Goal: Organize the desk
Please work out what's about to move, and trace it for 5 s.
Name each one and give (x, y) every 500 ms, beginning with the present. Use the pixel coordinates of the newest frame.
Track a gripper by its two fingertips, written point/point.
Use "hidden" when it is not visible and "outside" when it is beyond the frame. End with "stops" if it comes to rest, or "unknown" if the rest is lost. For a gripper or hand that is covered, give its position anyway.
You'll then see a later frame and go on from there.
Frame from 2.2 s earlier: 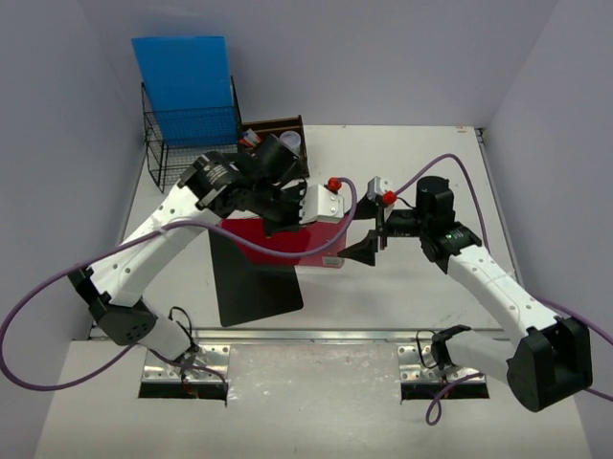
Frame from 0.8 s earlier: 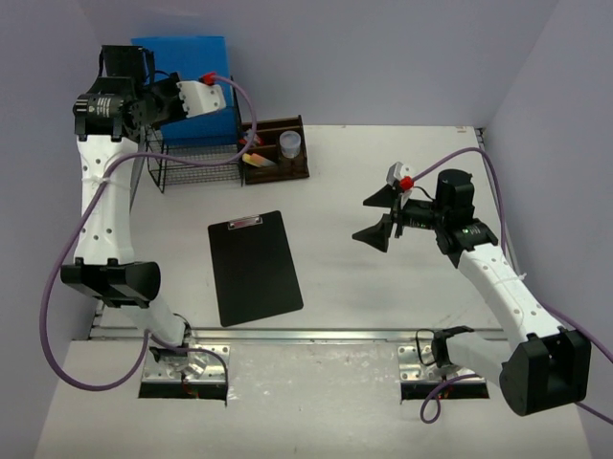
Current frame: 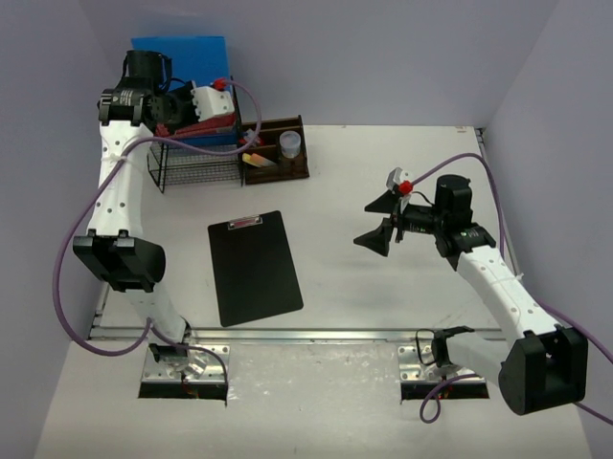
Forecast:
red folder: (189, 123) (184, 112) (184, 115) (180, 120) (178, 121) (179, 117) (179, 113) (178, 112) (175, 115) (172, 116) (174, 109)
robot's left gripper: (193, 113)/(193, 113) (183, 102)/(183, 102) (182, 105)/(182, 105) (176, 118)/(176, 118) (169, 120)/(169, 120) (162, 105)/(164, 110) (170, 98)/(170, 98) (169, 106)/(169, 106) (160, 103)/(160, 103) (161, 116)/(161, 116) (166, 69)/(172, 99)

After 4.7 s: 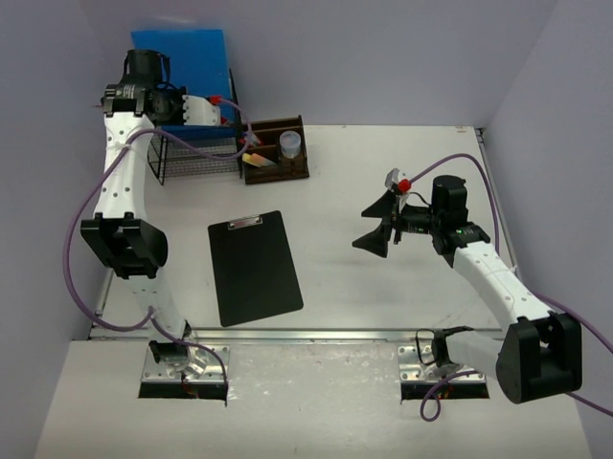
red folder: (172, 115) (174, 105) (178, 109) (180, 111) (180, 111) (180, 110) (179, 109) (179, 113) (181, 115) (184, 118) (185, 112)
robot's left gripper: (164, 108)/(164, 109) (167, 66)/(174, 96) (125, 92)/(135, 112) (133, 112)/(133, 112) (128, 112)/(128, 112) (121, 108)/(121, 108) (128, 110)/(128, 110) (132, 120)/(132, 120) (136, 123)/(136, 123) (131, 94)/(146, 114) (136, 63)/(156, 80)

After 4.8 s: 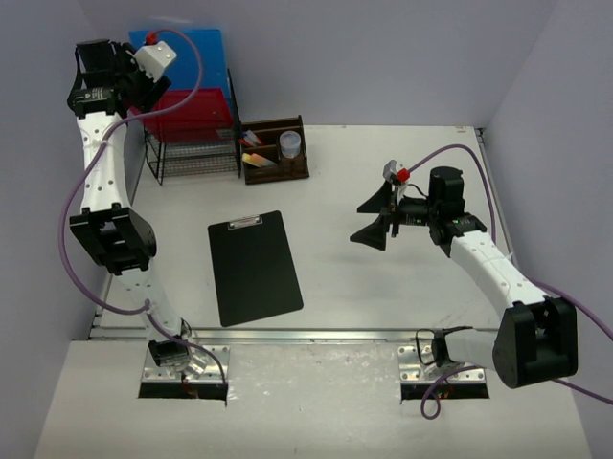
red folder: (184, 116) (188, 103) (191, 98) (190, 100) (186, 101) stops
robot's left gripper: (134, 73)/(153, 92) (148, 58)/(168, 71) (148, 42)/(173, 52) (154, 42)/(180, 51) (134, 28)/(163, 39) (176, 114)/(189, 133) (229, 205)/(234, 218) (246, 206)/(249, 218) (248, 214)/(250, 223) (250, 215)/(251, 221) (246, 206)/(247, 211)

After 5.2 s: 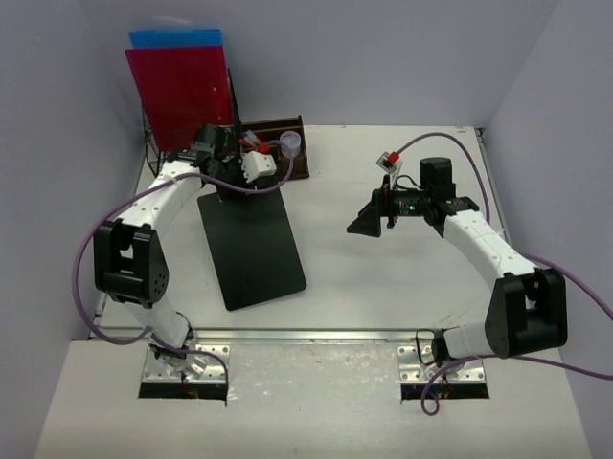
black clipboard: (251, 246) (216, 188) (184, 134) (171, 88) (161, 86) (164, 106) (167, 107) (174, 108) (181, 118) stops
robot's left gripper: (242, 187)/(244, 193) (223, 152)/(225, 160) (155, 81)/(159, 89) (147, 36)/(151, 44) (139, 38)/(143, 45) (150, 56)/(153, 63) (155, 57)/(158, 64) (163, 60)/(166, 68) (168, 68)/(170, 75) (173, 75)/(175, 82) (173, 68)/(192, 99)

